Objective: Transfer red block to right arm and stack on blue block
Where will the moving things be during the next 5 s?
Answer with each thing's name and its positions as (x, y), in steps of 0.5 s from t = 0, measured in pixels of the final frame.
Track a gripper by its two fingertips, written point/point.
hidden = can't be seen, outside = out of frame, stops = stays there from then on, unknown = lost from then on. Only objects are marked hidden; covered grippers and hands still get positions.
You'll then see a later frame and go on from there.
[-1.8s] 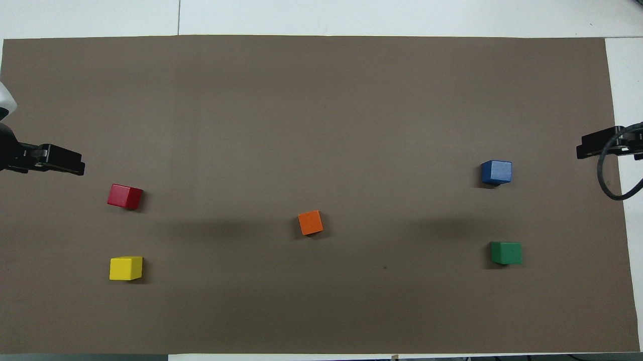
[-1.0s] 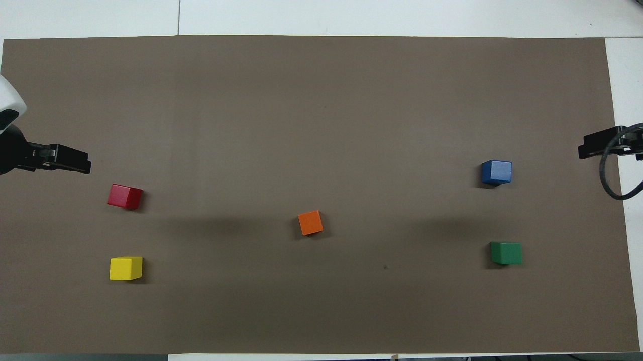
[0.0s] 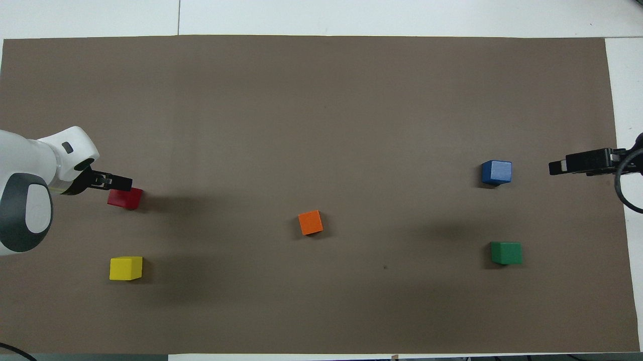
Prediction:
red block: (125, 197) (125, 197) (125, 197) (124, 195) (120, 186) (128, 171) (163, 158) (189, 150) (214, 143) (238, 142) (257, 150)
robot's left gripper: (127, 184)/(89, 179) (125, 187)/(89, 179) (132, 196)/(98, 187) (130, 198)/(109, 192) (129, 187)/(108, 186) (137, 162)/(117, 173) (168, 140)/(158, 164) (192, 125)/(185, 156) (218, 124)/(214, 156) (241, 124)/(239, 158) (257, 131)/(255, 168)
robot's right gripper: (586, 170)/(552, 169) (548, 185)/(534, 187) (508, 195)/(508, 201) (471, 200)/(484, 201) (420, 199)/(442, 197) (378, 205)/(406, 202) (335, 212)/(367, 207) (324, 210)/(354, 206) (308, 184)/(334, 182) (282, 155)/(306, 153) (259, 153)/(282, 150)

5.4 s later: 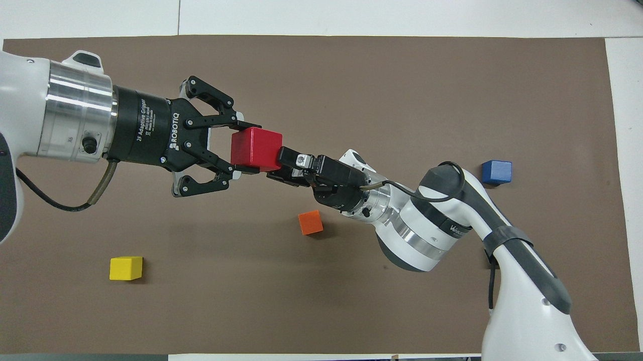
red block: (257, 149) (257, 149) (257, 147) (256, 143) (256, 136) (283, 128) (314, 120) (366, 123) (418, 131) (464, 134) (503, 132)
robot's left gripper: (257, 132)/(255, 168) (257, 131)/(255, 167) (257, 131)/(255, 167) (256, 124)/(255, 162) (259, 118)/(256, 183) (258, 117)/(255, 182) (191, 123)/(189, 194) (168, 127)/(167, 200) (155, 148)/(139, 211) (119, 182)/(79, 221) (107, 198)/(55, 218)
robot's right gripper: (251, 158)/(279, 153) (248, 156)/(277, 152) (246, 152)/(264, 148) (245, 146)/(263, 139) (244, 139)/(263, 132) (258, 134)/(276, 127) (307, 119)/(323, 112) (359, 122)/(368, 116) (412, 131)/(414, 128) (467, 132)/(459, 134) (504, 125)/(489, 131)

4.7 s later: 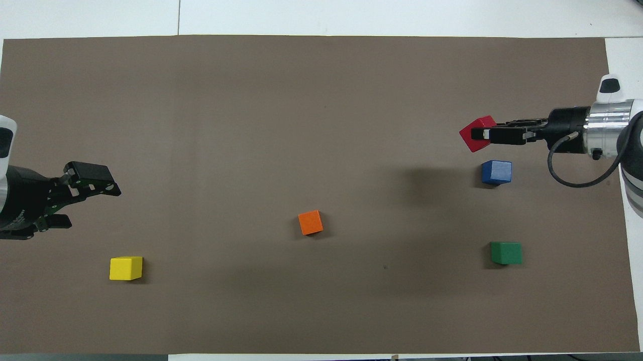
red block: (479, 133) (517, 132) (540, 124) (520, 130) (511, 141) (509, 153) (508, 159) stops
robot's left gripper: (114, 189)/(68, 220) (107, 201)/(54, 218) (98, 201)/(47, 214) (92, 173)/(42, 185) (99, 161)/(45, 174) (96, 166)/(43, 179) (99, 174)/(44, 185) (94, 172)/(39, 183) (96, 175)/(41, 179) (96, 176)/(41, 174) (100, 176)/(46, 173)
robot's right gripper: (483, 129)/(471, 133) (525, 126)/(508, 132) (553, 119)/(529, 125) (531, 125)/(507, 129) (522, 138)/(499, 140) (519, 149)/(497, 150) (517, 156)/(495, 156) (519, 159)/(497, 159) stops

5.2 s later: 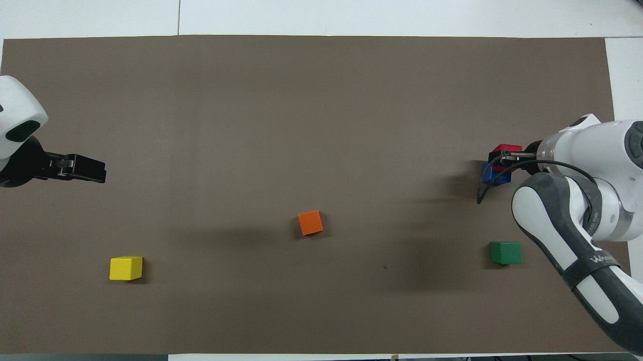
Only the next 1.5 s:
red block: (505, 157) (492, 130) stops
robot's right gripper: (522, 164)/(492, 160) (521, 164)/(491, 160) (527, 163)/(490, 159) (567, 149)/(523, 144)

